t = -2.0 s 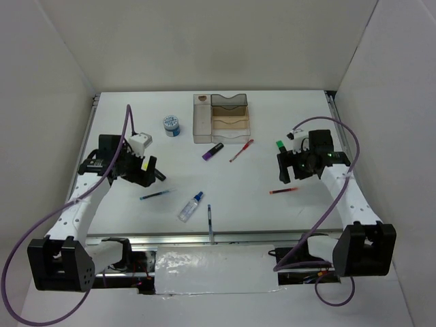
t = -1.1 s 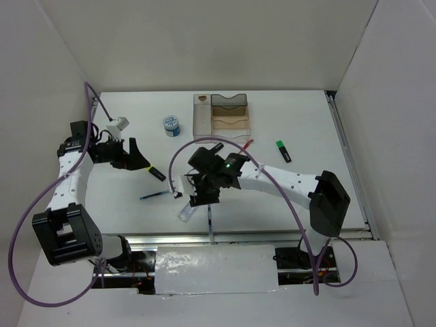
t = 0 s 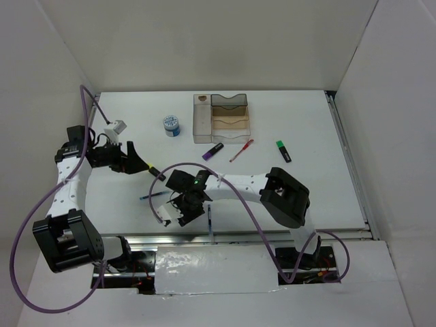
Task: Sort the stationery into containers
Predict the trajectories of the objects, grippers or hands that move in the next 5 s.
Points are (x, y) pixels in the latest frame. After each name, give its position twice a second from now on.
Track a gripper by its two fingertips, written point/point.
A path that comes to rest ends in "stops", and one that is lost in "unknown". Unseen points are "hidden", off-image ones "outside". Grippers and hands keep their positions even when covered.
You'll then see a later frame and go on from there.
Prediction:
clear spray bottle with blue cap: hidden hidden (216, 126) (238, 101) (236, 93) (228, 92) (228, 96) (228, 98) (233, 105) stops
robot's right gripper: (192, 217)/(185, 208) (192, 215)/(187, 209) (191, 144)/(196, 139) (242, 87)/(248, 92) (240, 86)/(242, 93) (232, 87)/(233, 94) (233, 94)/(233, 100) (233, 94)/(233, 101) (231, 92)/(232, 101) (233, 83)/(236, 88) (233, 143)/(241, 140)

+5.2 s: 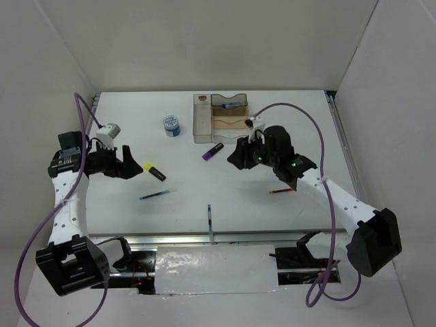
blue pen with clear cap: (157, 194) (157, 194) (157, 194) (158, 194) (170, 186) (198, 125) (203, 104) (202, 114) (198, 125) stops
robot's left gripper: (125, 166)/(142, 169) (132, 180)/(142, 188) (150, 187)/(156, 198) (155, 190)/(157, 196) (168, 195)/(168, 196) (205, 115)/(206, 116) (201, 104)/(202, 104) (200, 109)/(207, 109) (194, 110)/(204, 110) (170, 113)/(181, 112) (155, 121)/(166, 119)
robot's right gripper: (228, 158)/(235, 155) (233, 169)/(240, 166) (247, 167)/(254, 164) (251, 168)/(258, 166) (254, 170)/(262, 169) (260, 170)/(269, 170) (265, 168)/(274, 169) (263, 168)/(271, 170) (244, 177)/(252, 173) (231, 160)/(240, 161) (233, 159)/(240, 163)

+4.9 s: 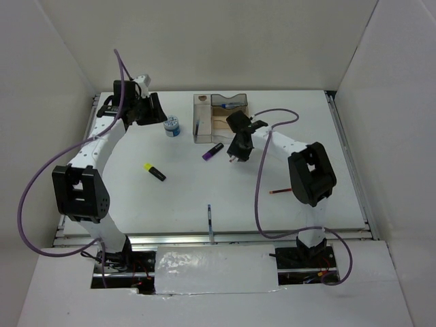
red pen: (242, 151) (242, 151) (242, 151) (244, 151) (255, 162) (257, 156) (245, 132) (212, 107) (201, 109) (207, 117) (209, 119)
robot's left gripper: (156, 120)/(167, 118) (155, 124)/(165, 122) (150, 125)/(161, 123) (144, 125)/(155, 122) (143, 126)/(153, 123) (143, 128)/(153, 124) (140, 131)/(157, 126) (136, 134)/(154, 131) (135, 140)/(152, 136) (137, 143)/(154, 139) (179, 146)/(191, 155)
robot's right gripper: (232, 156)/(238, 160) (233, 156)/(240, 161) (233, 156)/(239, 159) (238, 157)/(240, 158) (250, 169)/(250, 169) (253, 163)/(253, 163) (245, 139)/(245, 139) (208, 107)/(208, 107) (202, 120)/(202, 120) (198, 119)/(205, 119) (253, 99)/(261, 100)

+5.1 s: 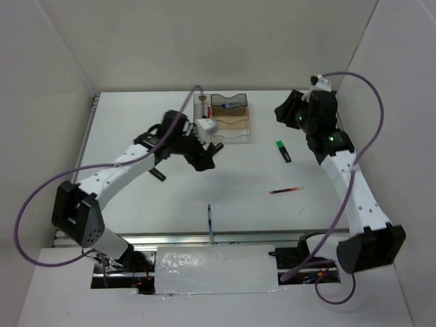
orange and black pen: (286, 190) (286, 190) (286, 190) (285, 188) (285, 187) (285, 187) (281, 190) (259, 175) (209, 103) (203, 107) (203, 117)
robot's left gripper: (205, 154)/(214, 166) (260, 181)/(263, 193) (278, 194)/(281, 206) (275, 190)/(279, 201) (279, 176)/(283, 189) (277, 180)/(280, 191) (275, 188)/(275, 190) (251, 195)/(251, 196) (203, 116)/(204, 116) (200, 123)/(201, 123) (192, 124)/(202, 122)
robot's right gripper: (275, 110)/(285, 113) (308, 161)/(318, 168) (315, 164)/(323, 172) (315, 163)/(323, 171) (315, 164)/(323, 171) (315, 165)/(322, 172) (315, 165)/(322, 172) (314, 165)/(320, 172) (304, 161)/(313, 168) (287, 163)/(298, 167) (268, 168)/(279, 166)

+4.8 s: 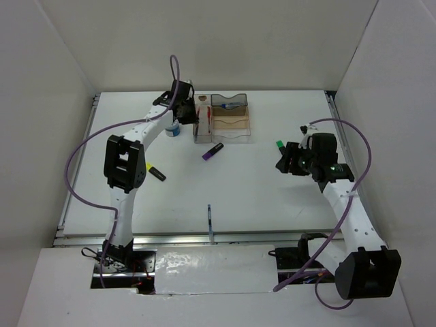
orange and black pen: (199, 113) (207, 122) stops
dark blue and grey pen: (210, 223) (210, 223) (210, 223) (210, 223) (210, 223) (210, 223) (210, 223) (210, 223) (205, 199) (204, 151) (203, 107)
robot's left gripper: (196, 122)/(198, 122) (194, 124)/(205, 121) (149, 112)/(160, 108) (140, 135)/(150, 133) (136, 143)/(143, 141) (134, 147)/(140, 145) (132, 146)/(140, 148) (131, 145)/(141, 145) (128, 139)/(143, 140) (123, 136)/(142, 132) (125, 138)/(145, 134)
robot's right gripper: (277, 165)/(288, 166) (259, 174)/(269, 167) (236, 189)/(230, 173) (221, 201)/(206, 194) (219, 211)/(207, 209) (218, 216)/(207, 215) (214, 216)/(207, 216) (211, 215)/(210, 215) (193, 190)/(193, 189) (189, 117)/(190, 117) (202, 115)/(202, 115)

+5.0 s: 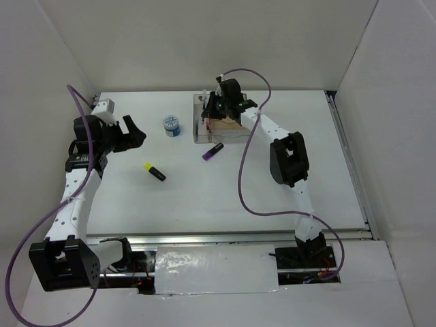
dark blue and grey pen: (204, 107) (203, 121) stops
small blue and white jar: (172, 126) (172, 126) (172, 126) (172, 126) (172, 126) (172, 126) (172, 127) (173, 127) (189, 120) (213, 106) (217, 106)
robot's left gripper: (125, 138)/(145, 134) (129, 138)/(149, 135) (149, 117)/(168, 118) (162, 117)/(181, 120) (162, 116)/(180, 119) (162, 117)/(180, 120) (163, 120)/(180, 122) (165, 121)/(179, 123) (176, 113)/(191, 116) (203, 95)/(218, 100) (210, 105)/(224, 109)
robot's right gripper: (202, 116)/(203, 116) (201, 117)/(206, 117) (203, 113)/(212, 114) (254, 101)/(268, 100) (253, 111)/(267, 110) (253, 112)/(267, 111) (252, 111)/(267, 110) (252, 112)/(267, 111) (252, 114)/(267, 113) (255, 115)/(270, 115) (258, 115)/(272, 115)

